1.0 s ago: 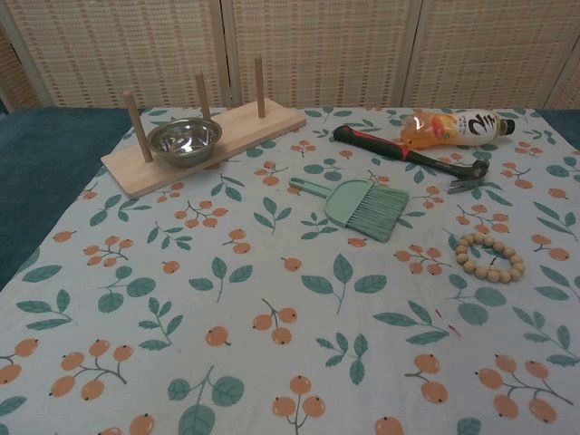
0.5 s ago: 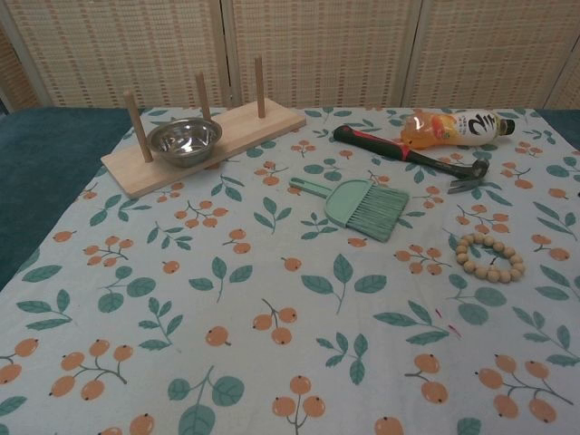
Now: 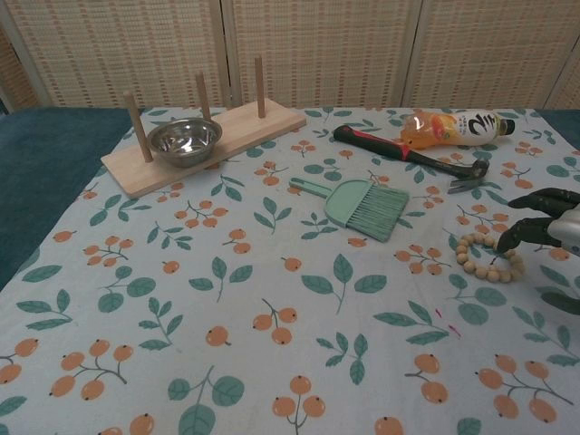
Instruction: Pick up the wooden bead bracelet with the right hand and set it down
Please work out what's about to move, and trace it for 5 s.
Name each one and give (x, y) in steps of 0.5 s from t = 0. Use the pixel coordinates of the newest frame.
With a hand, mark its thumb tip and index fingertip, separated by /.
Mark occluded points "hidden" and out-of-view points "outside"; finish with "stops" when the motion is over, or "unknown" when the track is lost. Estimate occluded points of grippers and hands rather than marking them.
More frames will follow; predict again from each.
wooden bead bracelet: (489, 257) (490, 258) (496, 264) (490, 252) (462, 230) (444, 193) (438, 192) (424, 211) (426, 213) (455, 204) (462, 203)
five-fingered robot hand: (542, 296)/(499, 251) (526, 293)/(497, 266) (516, 287)/(506, 276) (498, 262)/(494, 257) (474, 223)/(480, 237) (454, 180)/(461, 198) (456, 159)/(444, 184) (458, 164)/(422, 201) (458, 173)/(432, 206) (467, 173)/(466, 204) (474, 177)/(472, 204)

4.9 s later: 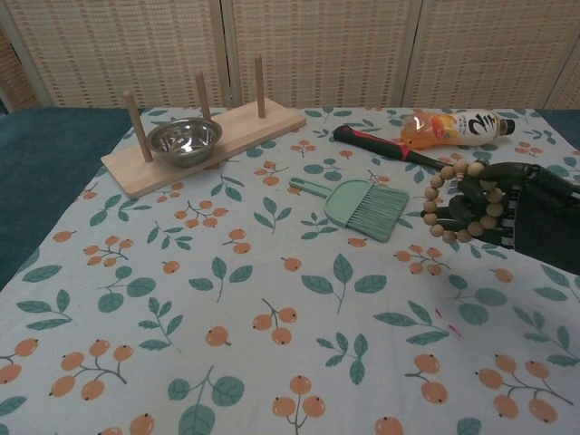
wooden bead bracelet: (463, 201) (456, 209) (452, 218) (451, 218) (450, 218) (458, 199) (465, 199) (468, 214) (494, 273) stops
five-fingered robot hand: (477, 174)/(478, 205) (463, 190)/(449, 202) (474, 170)/(446, 211) (472, 189)/(452, 207) (479, 207)/(454, 206) (486, 203)/(467, 217) (488, 181)/(468, 199) (493, 175)/(471, 198) (517, 233)/(501, 237) (519, 261)/(490, 168) outside

